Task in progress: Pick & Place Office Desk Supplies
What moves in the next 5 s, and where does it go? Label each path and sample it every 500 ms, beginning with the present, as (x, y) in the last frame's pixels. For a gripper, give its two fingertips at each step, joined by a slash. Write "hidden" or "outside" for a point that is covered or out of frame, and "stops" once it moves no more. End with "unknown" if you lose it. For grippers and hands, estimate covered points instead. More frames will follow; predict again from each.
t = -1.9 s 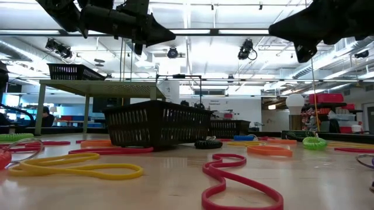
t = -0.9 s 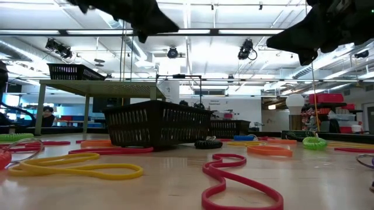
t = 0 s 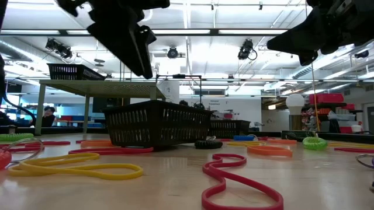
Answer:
black slotted plastic basket: (158, 124) (158, 122) (155, 120) (153, 101) (150, 57) (135, 42) (117, 61) (111, 69) (111, 71) stops
robot's left gripper: (152, 80)/(144, 77) (136, 110)/(126, 111) (136, 109)/(130, 111) (141, 98)/(140, 98) (137, 29)/(137, 29) (124, 18)/(124, 19) (112, 53)/(112, 53) (109, 60)/(109, 60) (109, 60)/(108, 61) (108, 57)/(107, 60) (97, 56)/(99, 57)

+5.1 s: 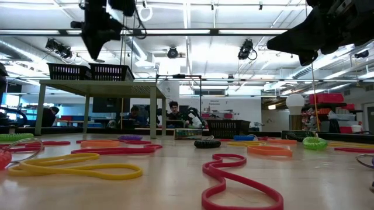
robot's left gripper: (92, 59)/(94, 59) (87, 71)/(87, 71) (94, 71)/(94, 71) (108, 54)/(108, 54) (107, 54)/(107, 54) (104, 62)/(104, 62) (99, 63)/(99, 63) (97, 62)/(97, 62) (96, 63)/(96, 63) (96, 64)/(96, 64) (101, 56)/(101, 56)

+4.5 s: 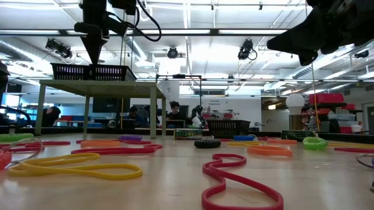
black slotted plastic basket: (228, 128) (228, 128) (228, 128) (228, 128) (228, 128) (228, 128) (228, 128) (226, 123) (215, 108) (188, 101) (173, 106)
robot's left gripper: (96, 64)/(96, 64) (101, 56)/(101, 56) (137, 22)/(137, 22) (150, 39)/(150, 39) (149, 54)/(149, 53) stops
robot's right gripper: (268, 44)/(268, 45) (268, 44)/(268, 45) (268, 45)/(268, 46) (263, 64)/(263, 65) (258, 96)/(260, 98) (249, 102)/(258, 106) (239, 120)/(248, 122) (241, 125)/(244, 126) (233, 90)/(234, 90) (218, 89)/(219, 90) (183, 101)/(184, 103)

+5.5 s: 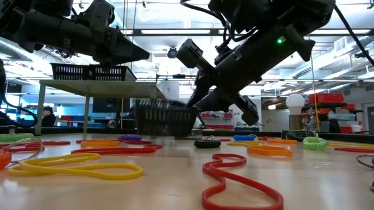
black slotted plastic basket: (165, 118) (163, 125) (162, 127) (162, 127) (162, 127) (163, 127) (163, 127) (162, 125) (171, 65) (168, 39) (153, 59)
robot's left gripper: (149, 55)/(149, 54) (149, 55)/(149, 54) (149, 52)/(149, 52) (153, 30)/(153, 30) (173, 1)/(173, 0) (195, 27)/(195, 25) (179, 96)/(188, 92) (167, 123)/(169, 124) (169, 50)/(169, 50) (169, 17)/(169, 17) (146, 53)/(146, 53)
robot's right gripper: (186, 107)/(190, 111) (195, 87)/(202, 90) (239, 75)/(240, 76) (252, 63)/(252, 63) (253, 64)/(253, 64) (254, 69)/(254, 69) (255, 73)/(255, 74) stops

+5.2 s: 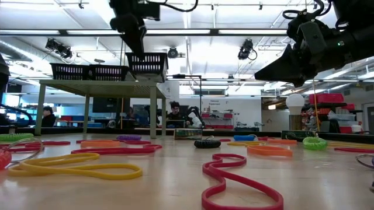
black slotted plastic basket: (147, 67) (145, 70) (147, 73) stops
robot's left gripper: (143, 60)/(143, 60) (142, 64)/(142, 64) (142, 65)/(142, 66) (144, 61)/(144, 62) (144, 64)/(147, 64) (146, 69)/(146, 69) (138, 78)/(138, 78) (146, 72)/(146, 72) (151, 55)/(151, 55) (151, 51)/(151, 51) (146, 57)/(146, 57)
robot's right gripper: (255, 76)/(255, 76) (255, 76)/(255, 76) (255, 76)/(255, 76) (255, 76)/(255, 76) (255, 74)/(255, 74) (254, 70)/(254, 70) (253, 70)/(254, 70) (254, 70)/(254, 70) (254, 70)/(254, 70) (252, 65)/(253, 65) (253, 67)/(253, 67)

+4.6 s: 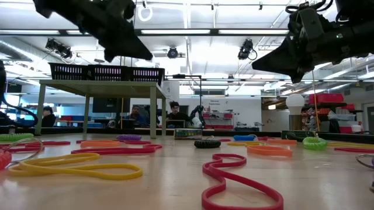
red rubber band: (114, 142) (114, 142) (114, 142) (114, 142) (114, 142) (114, 142) (114, 142) (111, 122) (112, 79) (109, 43) (79, 57)
robot's left gripper: (152, 55)/(152, 55) (146, 63)/(146, 62) (132, 73)/(132, 73) (130, 116)/(130, 115) (115, 118)/(115, 118) (115, 128)/(117, 130) (115, 142)/(115, 144) (112, 122)/(112, 122) (120, 44)/(120, 44) (104, 31)/(104, 31) (79, 48)/(79, 48)
robot's right gripper: (252, 65)/(253, 66) (253, 67)/(253, 67) (253, 67)/(253, 67) (253, 69)/(253, 69) (254, 72)/(254, 72) stops

